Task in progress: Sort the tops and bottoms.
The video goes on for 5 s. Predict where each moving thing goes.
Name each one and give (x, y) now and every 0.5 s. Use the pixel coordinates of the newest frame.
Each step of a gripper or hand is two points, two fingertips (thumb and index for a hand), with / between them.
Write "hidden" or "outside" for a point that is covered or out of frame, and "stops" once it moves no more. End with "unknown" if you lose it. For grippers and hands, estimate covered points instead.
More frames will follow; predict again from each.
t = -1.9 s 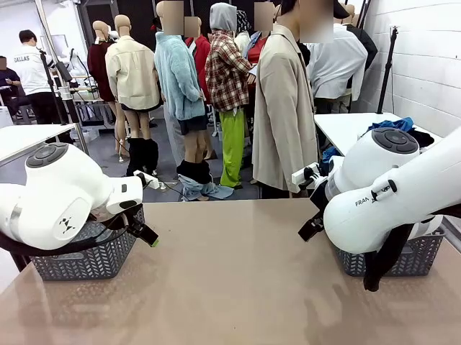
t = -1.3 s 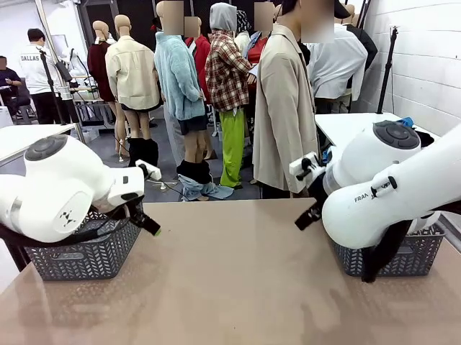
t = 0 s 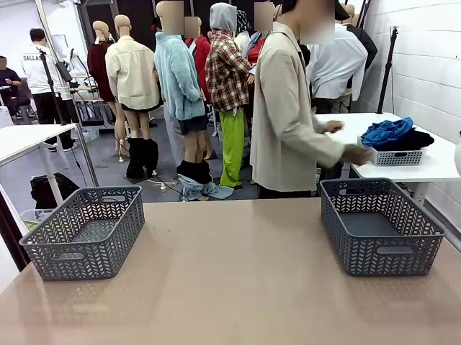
white perforated plastic basket: (393, 152) (383, 152) (334, 152) (275, 160) (229, 185) (229, 188) (227, 200) (224, 211) (220, 167) (220, 146) (219, 164)
black garment: (402, 142) (394, 142) (348, 144) (273, 154) (230, 181) (228, 200) (228, 211) (227, 222) (228, 214) stops
bright blue garment: (388, 132) (382, 131) (344, 129) (276, 136) (237, 161) (235, 188) (240, 225) (244, 262) stops
navy garment: (397, 142) (390, 141) (349, 141) (276, 153) (230, 182) (229, 203) hidden hidden hidden hidden hidden
hand on the left: (367, 148)/(373, 154) (385, 146)/(392, 152) (321, 145)/(324, 152) (234, 149)/(234, 159) (191, 165)/(187, 177) (185, 166)/(184, 184) (178, 186)/(178, 202) (171, 206)/(171, 220) (169, 147)/(174, 168) (177, 119)/(182, 140) (188, 154)/(184, 161)
hand on the right: (338, 124)/(344, 127) (361, 127)/(367, 130) (337, 128)/(342, 134) (306, 139)/(311, 149) (272, 161)/(274, 178) (275, 167)/(277, 184) (276, 191)/(278, 203) (277, 215)/(280, 221) (271, 155)/(271, 167) (264, 123)/(264, 138) (257, 148)/(259, 157)

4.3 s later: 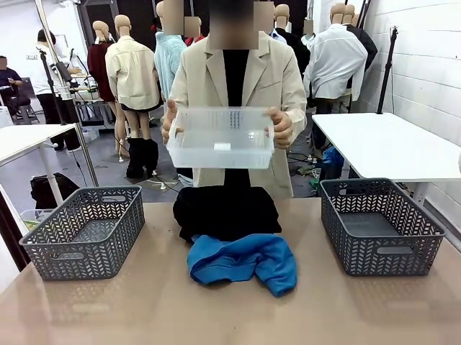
white perforated plastic basket: (221, 137) (219, 159) (219, 167) (228, 168) (274, 158) (350, 153) (382, 151) stops
hand on the left: (171, 101)/(180, 130) (185, 144)/(184, 155) (187, 158)/(182, 165) (193, 160)/(188, 168) (240, 152)/(238, 162) (348, 150)/(350, 158) (390, 150)/(394, 157) (283, 190)/(281, 199) outside outside outside
hand on the right: (267, 111)/(267, 129) (258, 141)/(261, 152) (257, 151)/(259, 158) (262, 151)/(266, 158) (293, 141)/(303, 145) (341, 134)/(347, 138) (361, 132)/(367, 134) (301, 172)/(305, 174) (295, 193)/(303, 198) (278, 195)/(282, 201) (279, 195)/(283, 201)
robot's left gripper: outside outside outside outside outside outside outside outside outside (61, 168)/(39, 152) (133, 177)/(121, 159)

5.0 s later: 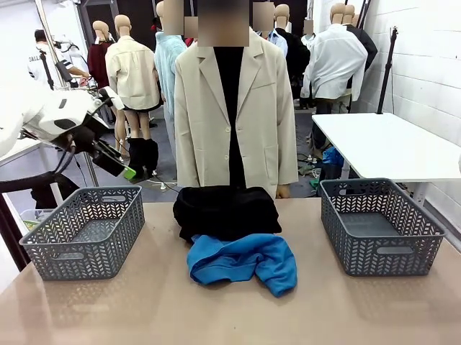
black garment: (227, 213) (227, 213) (227, 213) (227, 213) (227, 213) (227, 213) (226, 212) (226, 210) (224, 206) (215, 181) (204, 132)
hand on the right: (279, 195)/(283, 201) (281, 196)/(286, 202) (282, 197)/(287, 202) (283, 197)/(288, 202) (284, 197)/(289, 202) (285, 198)/(290, 203) (286, 198)/(290, 203) (286, 198)/(290, 203) (286, 198)/(290, 203) (287, 198)/(291, 203) (293, 197)/(298, 202)
robot's left gripper: (133, 177)/(121, 159) (126, 170)/(113, 153) (176, 183)/(173, 168) (196, 204)/(200, 188) (205, 196)/(208, 178) (216, 202)/(217, 187) (218, 199)/(218, 188) (218, 193)/(218, 189) (220, 182)/(219, 182) (208, 121)/(208, 120) (194, 16)/(193, 15)

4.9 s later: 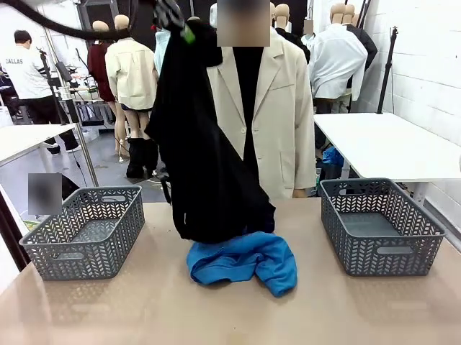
black garment: (205, 145) (200, 80) (216, 85) (215, 86) (214, 88) (237, 88) (297, 87) (342, 98) (347, 133) (362, 154) (362, 171)
hand on the left: outside (205, 198)/(202, 204) (195, 198)/(191, 204) (192, 199)/(188, 204) (189, 199)/(185, 205) (190, 199)/(186, 205) (196, 199)/(193, 204) (202, 198)/(198, 204) (203, 198)/(199, 204) (204, 198)/(200, 204) outside
hand on the right: (295, 197)/(300, 202) (287, 197)/(291, 203) (279, 196)/(282, 201) (310, 166)/(319, 171) (342, 136)/(355, 140) (361, 118)/(377, 122) outside outside outside outside outside
robot's left gripper: (193, 36)/(193, 35) outside outside outside outside outside outside outside (369, 33)/(367, 33) (377, 64)/(375, 64) (373, 59)/(372, 58)

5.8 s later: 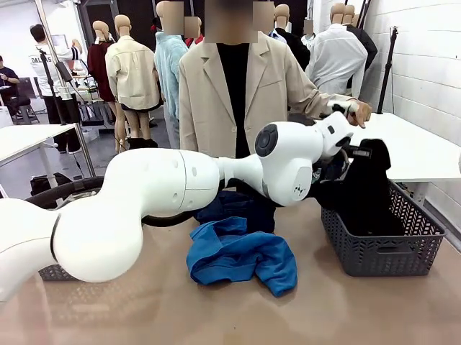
black garment: (362, 199) (367, 210) (370, 218) stops
hand on the right: (354, 121)/(364, 128) (355, 119)/(364, 128) (354, 120)/(363, 129) (353, 121)/(362, 130) (350, 122)/(358, 132) (332, 149)/(340, 157) (304, 192)/(311, 197) (287, 196)/(293, 201) (285, 197)/(290, 202) stops
robot's left gripper: (377, 154)/(376, 154) (383, 179)/(376, 177) (390, 186)/(369, 181) (363, 197)/(337, 186) (382, 196)/(354, 186) (308, 162)/(285, 149) (176, 149)/(149, 132) (126, 157)/(92, 140) (73, 165)/(40, 148) outside outside
robot's right gripper: outside outside outside outside outside outside outside outside outside outside (434, 117)/(394, 127)

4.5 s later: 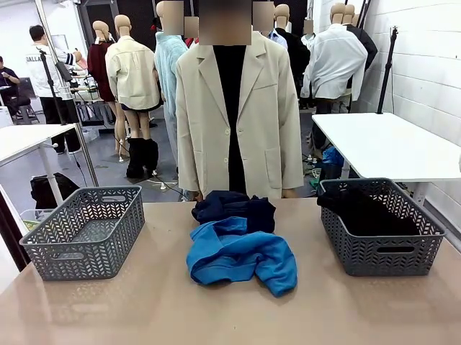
robot's right gripper: outside (434, 117)/(394, 127) (329, 144)/(300, 153) (319, 167)/(292, 178) (314, 179)/(289, 191) (286, 208)/(266, 221) (278, 212)/(261, 224) (278, 200)/(260, 212) (273, 202)/(254, 212) (267, 205)/(251, 213) (262, 208)/(256, 211)

